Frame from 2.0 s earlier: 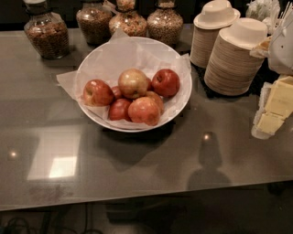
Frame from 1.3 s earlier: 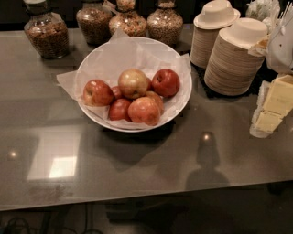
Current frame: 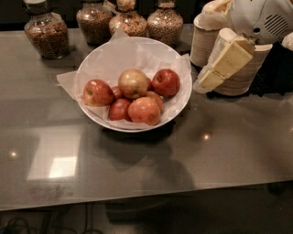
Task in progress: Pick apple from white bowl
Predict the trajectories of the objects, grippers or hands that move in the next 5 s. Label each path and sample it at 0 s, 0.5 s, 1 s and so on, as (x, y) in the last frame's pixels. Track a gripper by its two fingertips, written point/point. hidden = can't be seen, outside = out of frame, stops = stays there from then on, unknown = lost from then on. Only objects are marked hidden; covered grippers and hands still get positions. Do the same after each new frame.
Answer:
robot gripper: (198, 89)/(200, 22) (183, 82)/(182, 18) (175, 84)/(170, 16) (170, 90)/(164, 18) (162, 95)/(162, 25) (150, 95)/(152, 40) (146, 95)/(149, 42) (146, 95)/(148, 42) (144, 92)/(146, 46) (139, 90)/(140, 49) (137, 88)/(137, 57)

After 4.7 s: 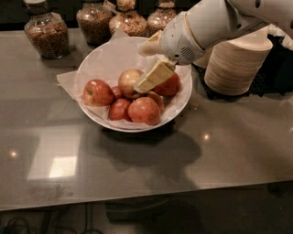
robot gripper: (138, 89)/(139, 51) (136, 87)/(136, 60) (134, 95)/(135, 61) (138, 102)/(136, 50) (137, 101)/(135, 51) (134, 96)/(133, 58) (131, 95)/(132, 61) (128, 97)/(129, 64) (127, 97)/(128, 69) stops

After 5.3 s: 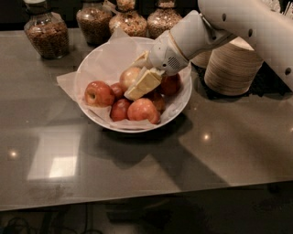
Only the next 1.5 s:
yellow-red apple: (135, 82) (141, 73) (147, 64) (151, 59)
robot gripper: (128, 96)/(129, 71) (135, 88)/(134, 62) (142, 78)/(141, 51) (146, 73)/(145, 44)

